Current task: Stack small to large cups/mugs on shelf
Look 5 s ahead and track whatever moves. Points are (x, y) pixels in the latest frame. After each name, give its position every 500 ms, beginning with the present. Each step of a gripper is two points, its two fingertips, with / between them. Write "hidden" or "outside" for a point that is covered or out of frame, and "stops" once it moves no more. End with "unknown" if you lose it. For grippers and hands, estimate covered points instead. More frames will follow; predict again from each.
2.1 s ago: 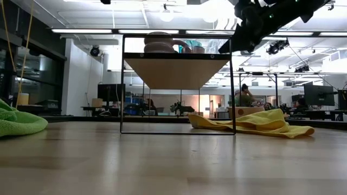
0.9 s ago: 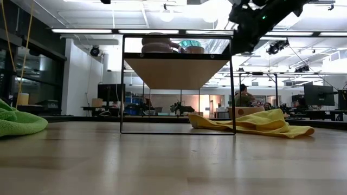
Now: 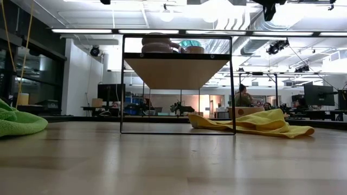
robot's right gripper: outside outside outside/(240, 1) outside/(240, 3) outside/(240, 6) outside/(240, 6) outside/(240, 6) outside/(240, 7) (242, 3)/(241, 10) (243, 1)/(241, 9) outside

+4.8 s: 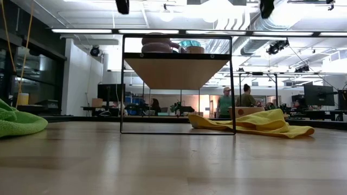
clear glass mug: hidden hidden hidden hidden (152, 9) (150, 29) (148, 37) (150, 40) stops
robot's left gripper: outside outside outside outside (145, 1)/(145, 1) (147, 27)/(147, 27) (146, 34)/(146, 34) (149, 35)/(149, 35) (153, 36)/(155, 33) outside outside

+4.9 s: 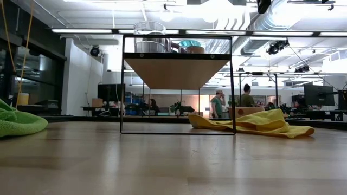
wooden cup with cord: (246, 114) (246, 114) (246, 114) (246, 114) (246, 114) (246, 114) (247, 114) (252, 113) (268, 98) (283, 54) (281, 9)
robot's right gripper: outside outside outside outside (255, 86)/(263, 90) (253, 100)/(261, 103) (255, 111)/(262, 114) (262, 115)/(263, 115) (269, 105)/(269, 105) (291, 65)/(291, 65) outside

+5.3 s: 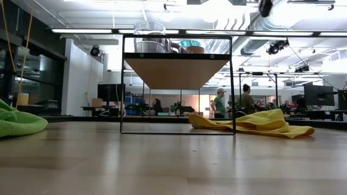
wooden cup with cord: hidden hidden hidden hidden (215, 26) (213, 38) (212, 40) (211, 44) stops
robot's right gripper: outside outside outside outside (208, 29)/(208, 29) (205, 46)/(205, 46) (204, 45)/(205, 46) (204, 52)/(205, 53) (202, 51)/(204, 53) (196, 48)/(198, 50) (202, 24)/(203, 27)

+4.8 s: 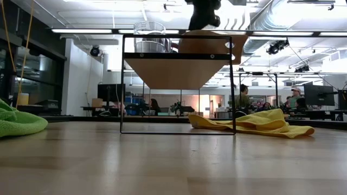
wooden cup with cord: (210, 46) (210, 46) (209, 46) (206, 46) (202, 46) stops
robot's left gripper: outside outside outside outside outside outside outside outside outside (97, 2)/(97, 2) (89, 25)/(89, 25)
robot's right gripper: (192, 31)/(193, 34) (248, 28)/(248, 28) (252, 47)/(252, 47) (241, 43)/(241, 43) (247, 18)/(247, 18) outside outside outside outside outside outside

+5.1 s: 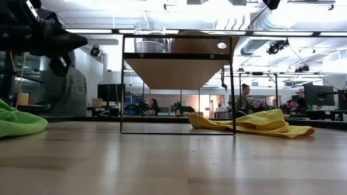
robot's left gripper: (89, 33)/(89, 33) (88, 35)/(88, 35) (88, 35)/(88, 35) (88, 35)/(88, 35) (88, 35)/(88, 35) (88, 35)/(88, 35) (88, 34)/(87, 33) (84, 29)/(84, 29) stops
robot's right gripper: outside outside outside outside (271, 53)/(271, 53) stops

